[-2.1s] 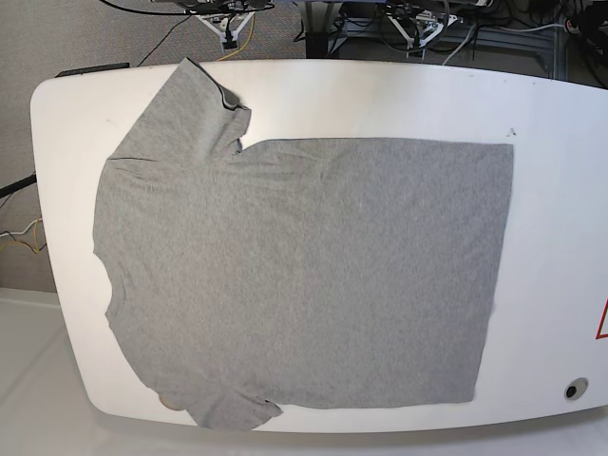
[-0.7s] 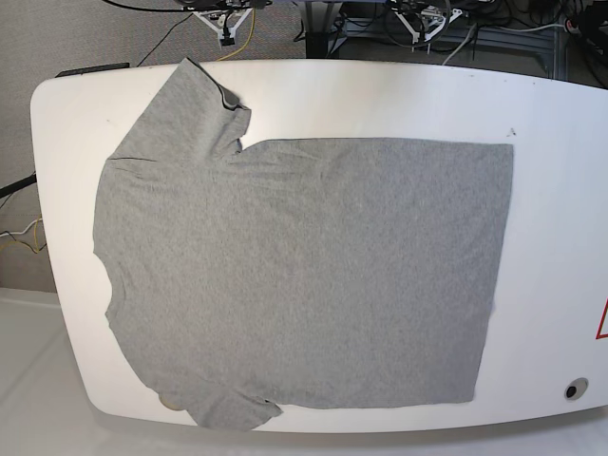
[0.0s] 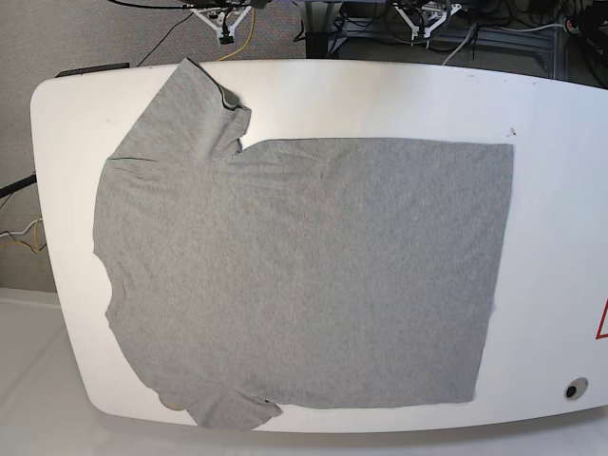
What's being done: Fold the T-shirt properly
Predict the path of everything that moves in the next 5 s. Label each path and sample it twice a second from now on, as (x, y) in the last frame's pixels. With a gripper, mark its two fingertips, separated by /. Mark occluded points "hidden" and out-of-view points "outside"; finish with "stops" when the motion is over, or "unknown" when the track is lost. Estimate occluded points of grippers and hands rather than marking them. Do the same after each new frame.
robot's left gripper: (428, 15)/(417, 13) outside outside outside outside (516, 37)/(501, 34) (510, 53)/(494, 48) (515, 87)/(496, 80) (528, 131)/(506, 122) (560, 158)/(535, 150) (561, 170)/(534, 162)
robot's right gripper: (231, 9)/(230, 9) outside outside outside outside (140, 5)/(138, 6) (141, 12)/(139, 12) (105, 60)/(100, 61) (110, 91)/(104, 92) (130, 121)/(124, 121) (124, 144)/(106, 143)

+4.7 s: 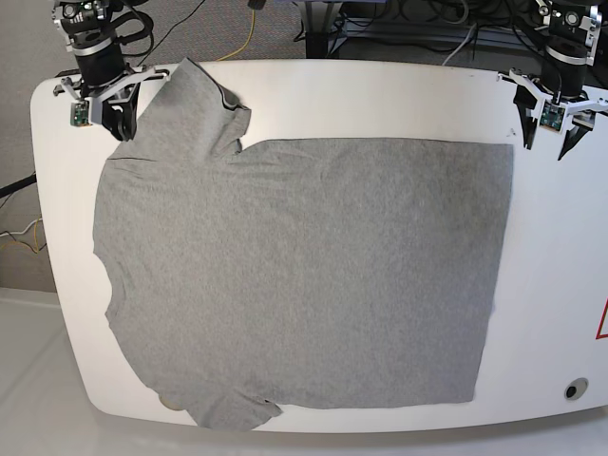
robot's left gripper: (558, 160)/(532, 150) (556, 173)/(529, 167) (558, 194)/(533, 192) (556, 187)/(531, 185) (551, 182)/(524, 178) (559, 185)/(534, 183) (558, 185)/(534, 184) (557, 184)/(533, 184) (556, 180)/(532, 180) (556, 179)/(532, 179) (553, 168)/(530, 170)
robot's right gripper: (130, 138)/(124, 138) (126, 137)/(108, 135) (123, 124)/(101, 123) (121, 126)/(98, 126) (131, 127)/(109, 126) (128, 126)/(105, 126) (128, 129)/(105, 129) (142, 127)/(119, 128) (166, 125)/(144, 126) (160, 120)/(138, 120) (165, 122)/(144, 123)

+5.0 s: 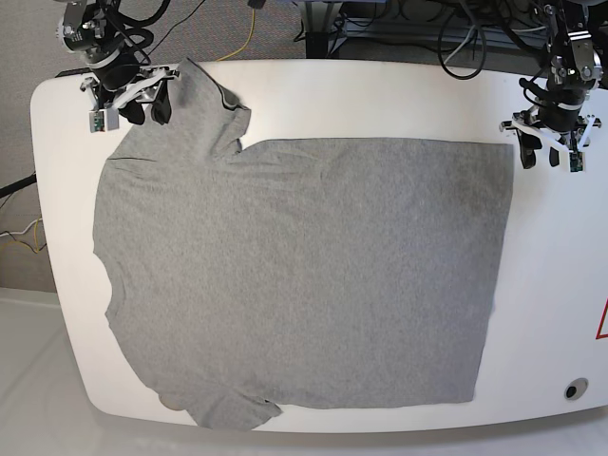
robot's left gripper: (553, 168)/(530, 170) (554, 171)/(531, 172) (554, 170)/(531, 172) (551, 165)/(529, 167) (547, 159)/(526, 162) (547, 161)/(525, 164) (555, 154)/(534, 160) (538, 143)/(516, 149) (523, 151)/(501, 155) (533, 146)/(511, 150) (543, 145)/(525, 150)
robot's right gripper: (165, 122)/(144, 123) (173, 117)/(153, 117) (180, 115)/(159, 116) (178, 121)/(158, 122) (180, 120)/(160, 121) (179, 116)/(159, 117) (164, 114)/(142, 114) (161, 112)/(139, 112) (180, 106)/(158, 108) stops

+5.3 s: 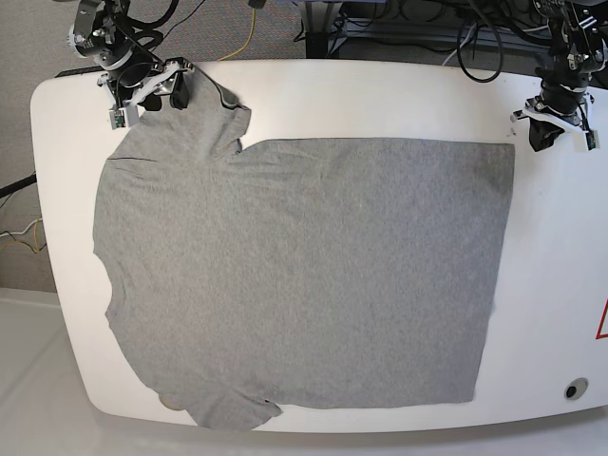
robot's left gripper: (544, 151)/(541, 151) (546, 146)/(531, 150) (536, 139)/(516, 145) (534, 145)/(515, 151) (533, 143)/(515, 149) (533, 144)/(515, 150) (526, 146)/(508, 152) (523, 150)/(505, 155) (523, 150)/(505, 156) (521, 150)/(505, 155) (511, 150)/(510, 150)

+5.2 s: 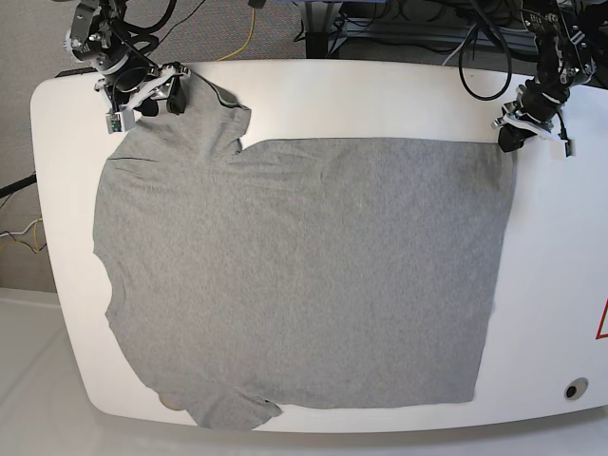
robot's right gripper: (181, 112)/(158, 114) (176, 112)/(161, 114) (173, 110)/(166, 111) (154, 115)/(152, 115) (152, 119)/(140, 119) (157, 116)/(143, 114) (163, 111)/(146, 108) (164, 105)/(145, 101) (161, 101)/(145, 96) (173, 108)/(157, 103) (180, 121)/(164, 116)

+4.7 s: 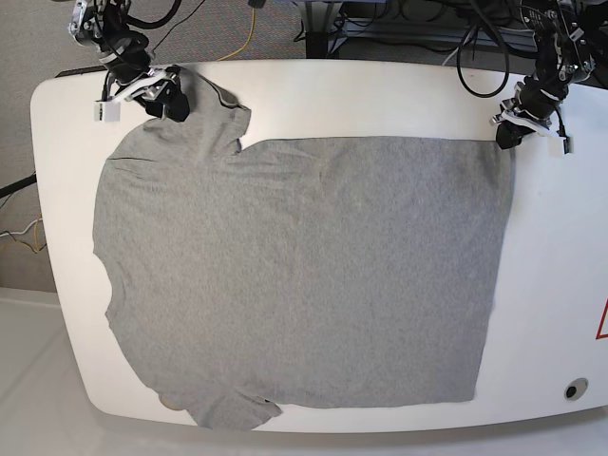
grey T-shirt: (290, 260) (290, 260) (290, 260) (290, 260) (290, 257) (289, 248) (289, 231) stops
robot's left gripper: (509, 147)/(509, 147) (510, 147)/(509, 147) (510, 146)/(509, 147) (510, 146)/(509, 146) (508, 143)/(507, 143) (522, 144)/(521, 145) (523, 134)/(522, 134) (522, 132)/(521, 132) (521, 117)/(520, 117) (522, 140)/(521, 140) (522, 143)/(521, 143)
robot's right gripper: (182, 114)/(165, 110) (176, 122)/(164, 119) (180, 118)/(170, 115) (176, 112)/(175, 112) (162, 109)/(161, 109) (147, 116)/(146, 116) (134, 100)/(133, 100) (133, 104)/(132, 104) (136, 98)/(135, 98) (131, 127)/(130, 127) (121, 129)/(120, 129)

